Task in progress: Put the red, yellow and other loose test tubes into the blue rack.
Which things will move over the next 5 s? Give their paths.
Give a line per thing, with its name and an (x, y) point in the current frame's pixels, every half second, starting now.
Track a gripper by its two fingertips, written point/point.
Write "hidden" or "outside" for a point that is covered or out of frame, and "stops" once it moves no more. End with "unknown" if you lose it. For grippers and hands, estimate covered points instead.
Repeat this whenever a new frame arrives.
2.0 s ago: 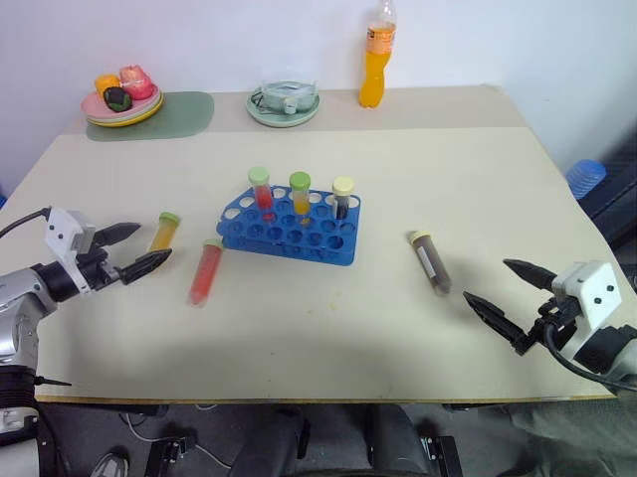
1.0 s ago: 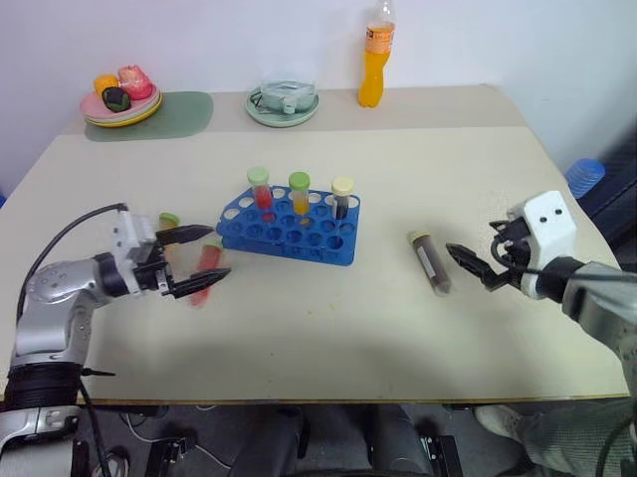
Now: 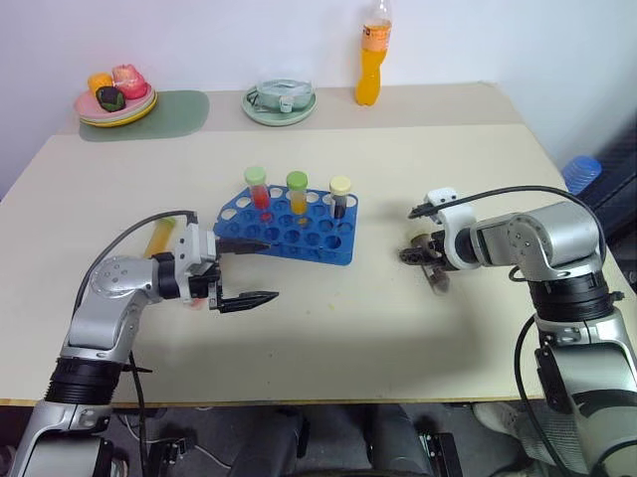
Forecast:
dark brown test tube with cream cap: (429, 262) (431, 259) (399, 245) (361, 229) (322, 214) (318, 217) (317, 221) (322, 229) (328, 231) stops
red test tube with pale green cap: (202, 274) hidden hidden hidden (193, 280) (194, 280) (192, 282) (192, 281) (195, 279) (199, 277) (199, 275)
yellow test tube with green cap: (156, 243) (154, 244) (152, 246) (149, 248) (146, 249) (145, 250) (143, 251) (145, 250) (148, 249) (152, 247) (155, 245)
left gripper: (271, 245)/(280, 293) (271, 250)/(281, 297) (260, 245)/(274, 289) (248, 238)/(266, 278) (235, 231)/(258, 267) (230, 228)/(254, 264) (224, 224)/(251, 258) (215, 214)/(244, 245) (191, 215)/(222, 230) (180, 239)/(202, 240) (193, 251)/(208, 255)
right gripper: (400, 255)/(438, 241) (414, 249)/(436, 242) (381, 237)/(401, 228) (343, 221)/(364, 210) (305, 205)/(327, 192) (300, 209)/(323, 198) (300, 212)/(323, 202) (308, 224)/(336, 202) (348, 249)/(376, 216) (390, 282)/(409, 240) (393, 299)/(406, 249)

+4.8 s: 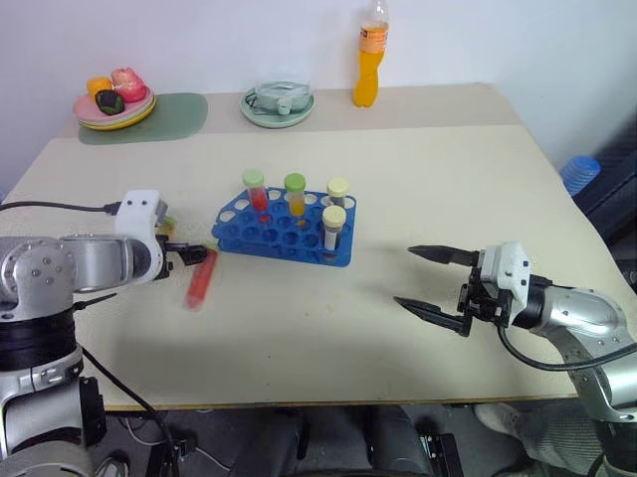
red test tube with pale green cap: (201, 275) (197, 275) (196, 277) (224, 226) (249, 203) (227, 225) (205, 248) (205, 254) (211, 251) (207, 253) (204, 254)
left gripper: (191, 249)/(207, 253) (195, 253)/(210, 258) (200, 258)/(211, 263) (220, 204)/(239, 210) (243, 181)/(265, 188) (222, 205)/(241, 209) (201, 229)/(218, 231) (178, 234)/(199, 238) (142, 223)/(165, 228) (145, 227)/(173, 234) (145, 231)/(173, 240)
right gripper: (393, 297)/(407, 249) (392, 301)/(404, 249) (389, 298)/(401, 245) (386, 289)/(399, 237) (389, 282)/(404, 231) (392, 279)/(407, 229) (395, 276)/(411, 226) (391, 277)/(407, 228) (383, 277)/(399, 229) (385, 284)/(401, 236) (369, 285)/(382, 229)

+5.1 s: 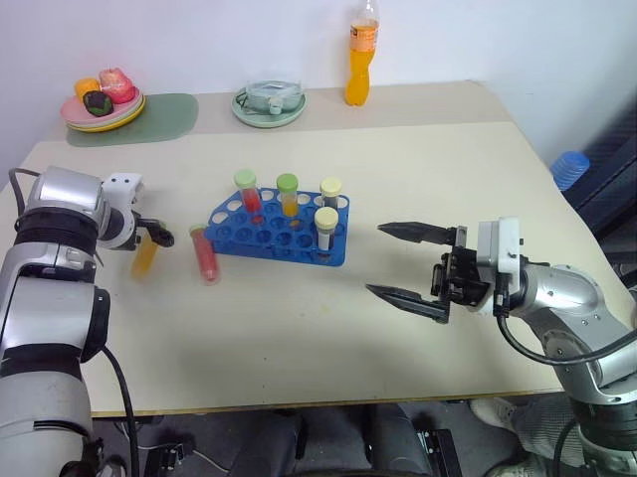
yellow test tube with green cap: (147, 249) (150, 247) (176, 225) (229, 216) (279, 209) (291, 213) (295, 217) (291, 223) stops
left gripper: (145, 232)/(172, 241) (150, 234)/(166, 241) (175, 215)/(189, 219) (225, 205)/(242, 211) (273, 197)/(293, 204) (284, 202)/(304, 209) (288, 204)/(318, 225) (258, 176)/(299, 201) (194, 192)/(231, 193) (181, 228)/(213, 222) (188, 239)/(216, 242)
right gripper: (365, 285)/(377, 227) (363, 284)/(374, 227) (366, 279)/(378, 225) (377, 274)/(393, 222) (385, 270)/(403, 220) (387, 270)/(406, 220) (389, 270)/(409, 220) (386, 270)/(404, 220) (378, 268)/(394, 219) stops

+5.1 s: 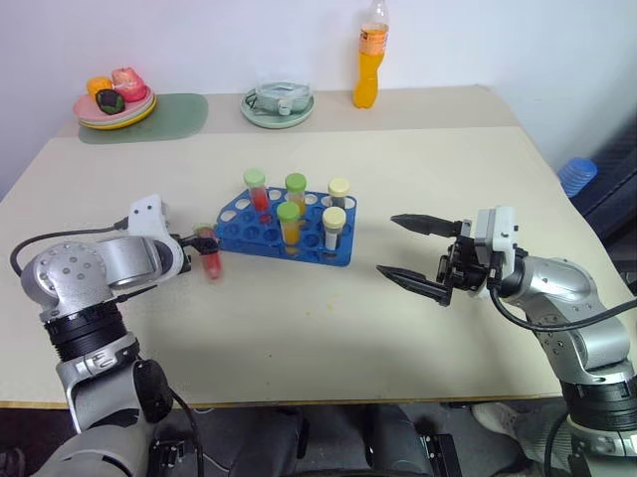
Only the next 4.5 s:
red test tube with pale green cap: (209, 252) (204, 255) (198, 258) (164, 250) (201, 142) (239, 187) (248, 199) (250, 205) (246, 209) (248, 219)
left gripper: (189, 241)/(217, 245) (189, 243)/(215, 244) (187, 245)/(206, 244) (160, 236)/(174, 236) (186, 122)/(211, 123) (228, 168)/(249, 175) (239, 183)/(258, 189) (240, 191)/(263, 199) (235, 193)/(271, 210) (233, 200)/(269, 228)
right gripper: (376, 265)/(390, 218) (377, 266)/(391, 218) (377, 267)/(391, 218) (376, 266)/(391, 219) (374, 262)/(391, 215) (380, 261)/(400, 214) (385, 258)/(407, 211) (388, 256)/(411, 211) (390, 259)/(413, 214) (395, 267)/(419, 228)

